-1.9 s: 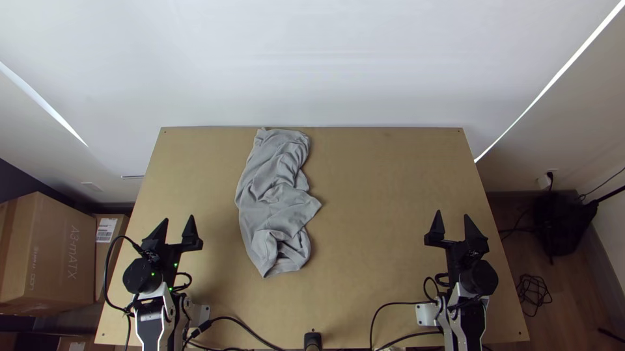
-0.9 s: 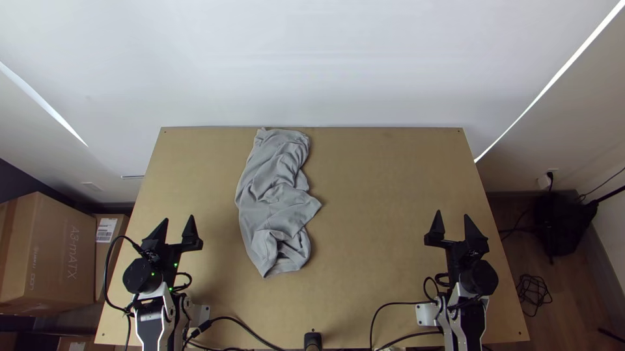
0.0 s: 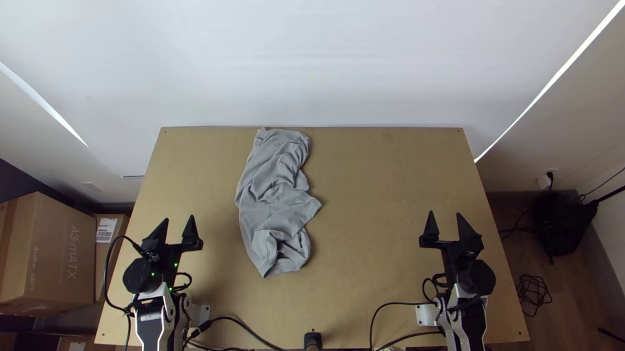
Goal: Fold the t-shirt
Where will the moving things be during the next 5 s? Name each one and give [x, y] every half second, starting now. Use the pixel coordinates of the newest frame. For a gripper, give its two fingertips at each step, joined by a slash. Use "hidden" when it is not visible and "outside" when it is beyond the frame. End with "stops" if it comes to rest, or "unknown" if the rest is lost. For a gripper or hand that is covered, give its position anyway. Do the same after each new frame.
robot's left gripper: [170, 219]/[198, 216] [172, 218]/[200, 217] [153, 196]/[184, 194] [143, 191]/[175, 185] [150, 204]/[179, 195] [153, 204]/[181, 194] [156, 205]/[183, 195] stops
robot's right gripper: [429, 210]/[458, 212] [435, 200]/[467, 200] [391, 166]/[421, 160] [317, 203]/[343, 186] [264, 257]/[290, 245] [256, 273]/[284, 264] [259, 251]/[286, 243] [254, 243]/[281, 239] [252, 257]/[279, 249] [255, 297]/[280, 280] [270, 294]/[297, 281]

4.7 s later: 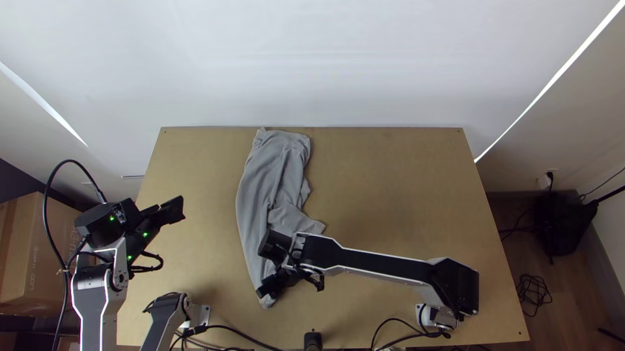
robot's left gripper: [160, 207]/[186, 197] [161, 206]/[187, 196] [163, 208]/[189, 199] [164, 208]/[190, 199] [170, 206]/[196, 198] [198, 170]/[223, 167] [253, 132]/[277, 137] [280, 146]/[301, 153] [274, 152]/[295, 160] [237, 159]/[261, 165] [224, 216]/[248, 222]
robot's right gripper: [258, 297]/[284, 280] [271, 277]/[300, 271] [264, 271]/[292, 270] [267, 269]/[294, 269] [273, 269]/[300, 267] [301, 270]/[327, 265] [310, 263]/[335, 258] [311, 260]/[336, 255] [314, 257]/[339, 254] [328, 251]/[352, 250] [330, 252]/[354, 250]

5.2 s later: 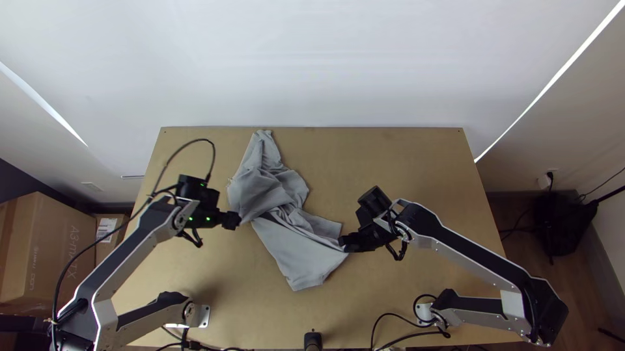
grey t-shirt: [282, 214] [282, 214] [282, 214] [284, 213] [287, 211] [293, 202] [309, 165] [303, 129] [301, 179] [302, 251] [304, 265]
robot's left gripper: [222, 218]/[245, 223] [206, 195]/[228, 193] [216, 184]/[238, 182] [230, 186]/[252, 186] [232, 182]/[254, 182] [209, 170]/[232, 167] [163, 120]/[195, 116] [100, 86]/[138, 77] outside [124, 167]/[159, 168] [192, 192]/[217, 191]
robot's right gripper: [331, 251]/[355, 249] [333, 252]/[358, 250] [333, 252]/[358, 251] [334, 250]/[358, 249] [335, 249]/[359, 248] [364, 209]/[386, 218] [403, 143]/[429, 146] [495, 42]/[533, 48] outside [469, 147]/[489, 137] [377, 181]/[397, 181]

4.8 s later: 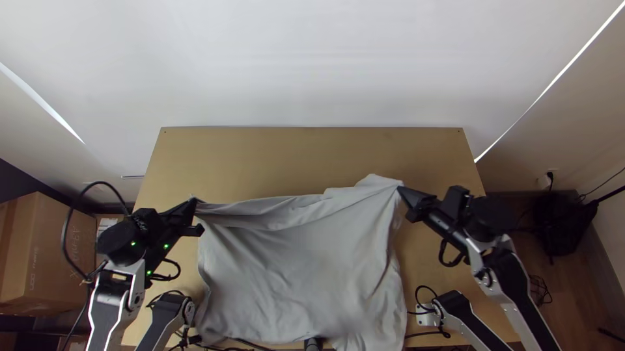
grey t-shirt: [304, 267] [305, 262] [312, 223] [312, 215] [312, 211] stops
robot's left gripper: [184, 199]/[211, 200] [201, 182]/[224, 179] [213, 151]/[234, 146] [217, 138]/[238, 132] [201, 123]/[225, 116] [180, 153]/[205, 146] [171, 169]/[197, 162] [168, 171]/[194, 164] [167, 171]/[194, 164] [170, 180]/[198, 178] [187, 238]/[210, 250]
robot's right gripper: [387, 185]/[408, 183] [376, 165]/[395, 170] [384, 130]/[402, 139] [385, 118]/[403, 128] [428, 119]/[443, 138] [426, 201]/[443, 220] [404, 239]/[422, 252] [394, 242]/[413, 253] [388, 249]/[407, 258] [384, 251]/[404, 259] [389, 246]/[408, 255]

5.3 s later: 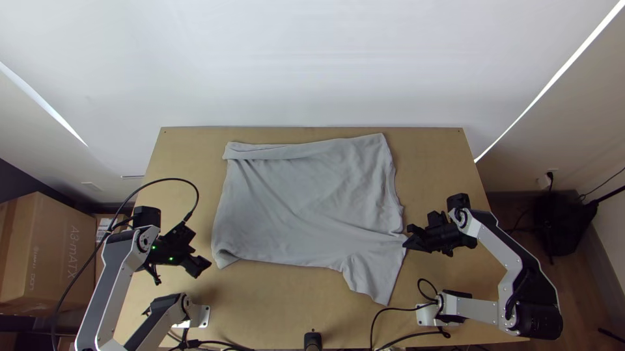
grey t-shirt: [315, 209] [315, 209] [315, 209] [316, 206] [312, 176] [305, 135] [299, 97] [300, 134] [303, 190] [305, 245] [307, 251]
robot's left gripper: [195, 252]/[213, 267] [207, 250]/[222, 268] [210, 251]/[226, 268] [207, 247]/[224, 261] [182, 183]/[210, 190] [130, 108]/[168, 110] [36, 40]/[89, 35] outside [85, 156]/[125, 148] [185, 181]/[185, 181] [204, 172]/[204, 172]
robot's right gripper: [393, 240]/[412, 250] [394, 240]/[412, 251] [395, 238]/[413, 249] [398, 236]/[417, 247] [418, 189]/[436, 200] [446, 93]/[469, 104] [527, 2]/[555, 18] outside [491, 125]/[503, 130] [388, 181]/[405, 190] [381, 169]/[398, 179]

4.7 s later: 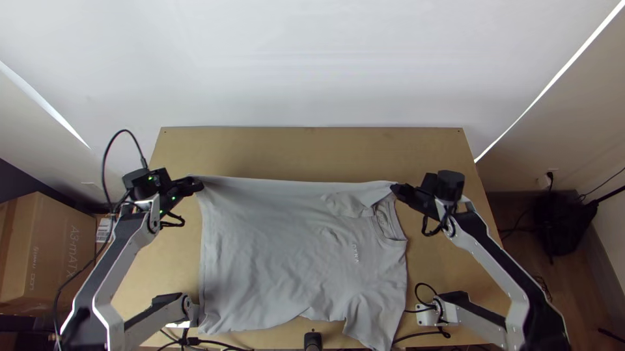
grey t-shirt: [306, 256] [308, 247] [313, 214] [315, 201] [315, 196] [315, 200] [315, 203] stops
robot's left gripper: [193, 179]/[193, 179] [212, 164]/[212, 164] [222, 140]/[222, 140] [222, 128]/[222, 128] [219, 134]/[222, 133] [219, 153]/[219, 153] [211, 171]/[232, 166] [211, 177]/[232, 172] [190, 176]/[214, 170] [181, 182]/[207, 177] [180, 189]/[206, 185]
robot's right gripper: [382, 180]/[399, 190] [381, 159]/[399, 169] [385, 135]/[402, 146] [385, 119]/[403, 131] [387, 126]/[405, 138] [390, 144]/[409, 156] [387, 159]/[407, 170] [393, 163]/[412, 175] [419, 178]/[439, 193] [404, 227]/[426, 241] [390, 236]/[412, 245]

